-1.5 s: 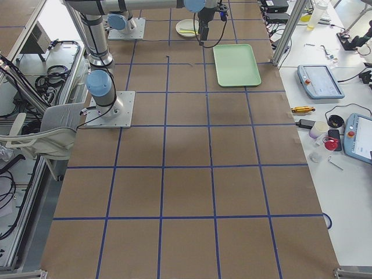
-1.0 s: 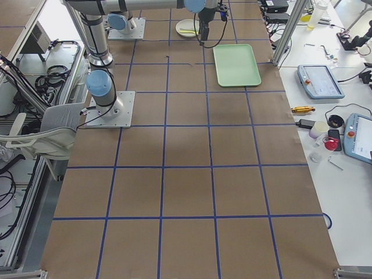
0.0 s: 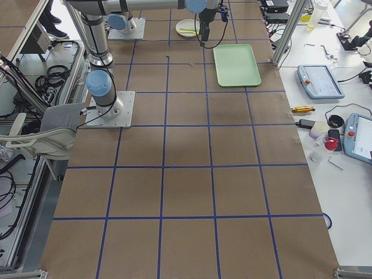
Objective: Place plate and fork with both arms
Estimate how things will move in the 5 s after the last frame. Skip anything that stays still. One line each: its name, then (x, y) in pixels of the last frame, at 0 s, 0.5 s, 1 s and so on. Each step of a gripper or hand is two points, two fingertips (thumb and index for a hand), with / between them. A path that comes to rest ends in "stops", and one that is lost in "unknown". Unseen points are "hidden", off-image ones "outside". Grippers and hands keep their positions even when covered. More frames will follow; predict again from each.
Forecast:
robot's left gripper: outside/(198, 4) outside/(199, 4) outside/(199, 4) outside/(199, 4) outside/(198, 3) outside/(191, 5) (186, 11)/(188, 16) (187, 17)/(188, 21) (188, 20)/(188, 21) (194, 12)/(194, 13) (207, 9)/(208, 9)
robot's right gripper: (201, 35)/(202, 46) (201, 35)/(202, 46) (201, 36)/(202, 46) (201, 37)/(202, 48) (199, 41)/(200, 51) (198, 43)/(199, 53) (199, 45)/(200, 55) (198, 47)/(199, 57) stops

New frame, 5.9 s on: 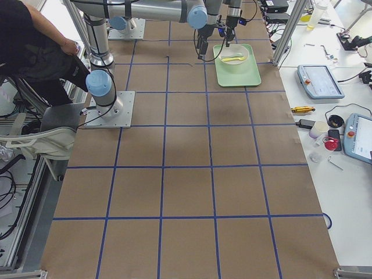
white round plate: (234, 54) (234, 58) (234, 62) stops
yellow plastic fork: (234, 59) (234, 63) stops
pale green spoon: (233, 55) (233, 59) (233, 63) stops
hand on the right: (78, 48)/(77, 54) (74, 55)/(74, 61) (70, 62)/(71, 67) (71, 66)/(70, 71) (72, 67)/(70, 73) (64, 70)/(61, 76) (36, 79)/(29, 83) (13, 85)/(4, 88) (33, 71)/(27, 75) (45, 60)/(42, 65) (16, 59)/(19, 65)
robot's left gripper: (227, 46)/(227, 46) (226, 50)/(227, 50) (230, 51)/(231, 52) (228, 38)/(232, 42) (215, 19)/(218, 25) (208, 3)/(209, 10) (206, 2)/(207, 9) (206, 3)/(207, 10) stops
robot's right gripper: (198, 49)/(199, 59) (198, 49)/(199, 59) (199, 49)/(201, 59) (213, 51)/(215, 62) (230, 49)/(231, 60) (235, 56)/(236, 63) (236, 60)/(236, 65) (235, 63)/(234, 68) (233, 65)/(233, 70) (232, 66)/(232, 70) (233, 66)/(233, 67)

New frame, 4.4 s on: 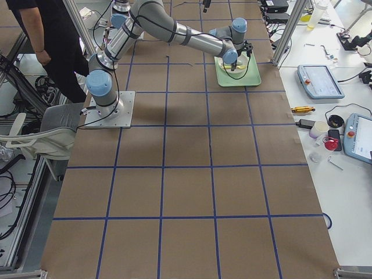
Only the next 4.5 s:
yellow plastic fork: (234, 67) (233, 65) (237, 65) (241, 65) (239, 72) (237, 80) stops
hand on the right: (50, 60)/(46, 65) (19, 59)/(21, 65) outside outside outside (67, 83)/(72, 78) (45, 76)/(46, 69) (24, 70)/(21, 61) (29, 76)/(28, 66) (38, 85)/(42, 73)
hand on the left: outside outside outside outside outside outside outside (36, 83)/(44, 87) (34, 83)/(37, 84) (31, 83)/(28, 80)
robot's left gripper: (204, 4)/(204, 12) (204, 4)/(204, 11) (204, 4)/(205, 11) (204, 4)/(205, 11) (204, 4)/(205, 11) (204, 4)/(204, 11) (204, 3)/(205, 10) outside/(207, 5) outside/(205, 4) outside/(203, 1)
robot's right gripper: (232, 65)/(232, 70) (233, 67)/(233, 68) (236, 60)/(236, 61) (239, 65)/(239, 66) (236, 73)/(236, 74) (236, 73)/(238, 80) (233, 64)/(236, 74) (219, 49)/(221, 60) (208, 38)/(210, 49) (205, 37)/(206, 48)

